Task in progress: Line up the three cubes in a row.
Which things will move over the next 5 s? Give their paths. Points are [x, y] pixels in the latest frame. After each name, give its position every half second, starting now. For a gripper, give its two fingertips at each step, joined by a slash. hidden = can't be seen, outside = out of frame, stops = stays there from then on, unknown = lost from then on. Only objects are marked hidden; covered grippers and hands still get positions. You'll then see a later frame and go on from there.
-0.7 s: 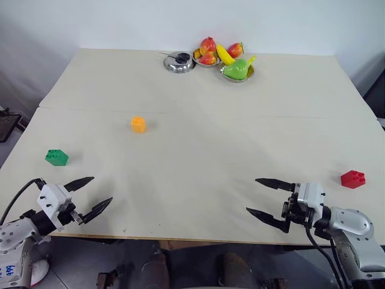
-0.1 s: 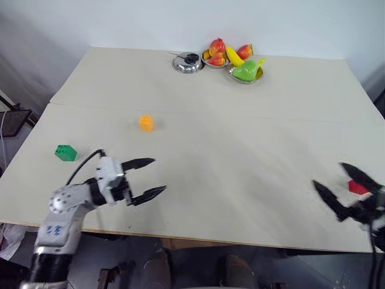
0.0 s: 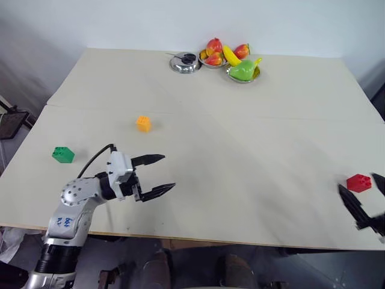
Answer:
red toy block: [359, 183] [360, 183] [361, 183] [351, 178] [300, 171] [250, 164] [248, 165] [249, 166] [251, 167] stops
green toy block: [63, 155] [64, 155] [64, 155] [63, 156] [57, 159] [51, 162] [50, 163] [52, 161] [55, 159] [66, 156] [135, 153]
orange toy block: [143, 123] [144, 124] [144, 124] [143, 124] [138, 125] [134, 126] [132, 126] [135, 126] [137, 125] stops
left gripper: [165, 157]/[176, 184] [172, 161]/[182, 188] [178, 166]/[188, 192] [175, 163]/[186, 189] [165, 165]/[177, 190] [155, 165]/[168, 188] [89, 181]/[113, 191] [34, 193]/[66, 191] [24, 183]/[54, 177] [59, 157]/[81, 156] [131, 151]/[140, 158]
right gripper: [371, 173]/[337, 184] [360, 174]/[342, 180] [350, 175]/[346, 177] [343, 175]/[337, 179] [296, 166]/[292, 176] [250, 157]/[247, 173] [256, 151]/[254, 176] [257, 147]/[255, 177] [251, 149]/[246, 180] [253, 156]/[247, 187] [274, 169]/[264, 198]

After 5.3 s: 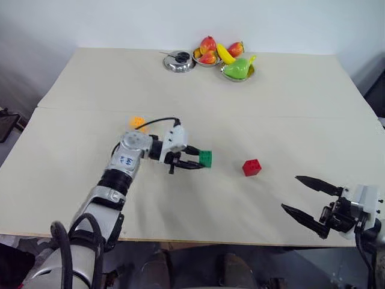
green toy block: [205, 159] [212, 164] [214, 164] [206, 164] stops
orange toy block: [138, 124] [143, 123] [144, 123] [134, 125] [141, 123] [140, 124] [150, 128] [168, 134] [178, 158] [177, 160] [176, 160]
left gripper: [204, 154]/[206, 166] [211, 159]/[212, 172] [213, 158]/[212, 177] [161, 142]/[167, 170] [61, 176]/[90, 183] [120, 114]/[142, 120] [147, 121]/[160, 130] [166, 130]/[171, 142] [178, 153]/[179, 166] [176, 155]/[177, 169] [154, 148]/[154, 169]
right gripper: [295, 176]/[281, 204] [300, 182]/[280, 209] [306, 193]/[287, 220] [281, 164]/[267, 193] [259, 149]/[250, 179] [255, 155]/[246, 185] [262, 160]/[251, 189] [270, 166]/[257, 193] [276, 172]/[263, 201] stops

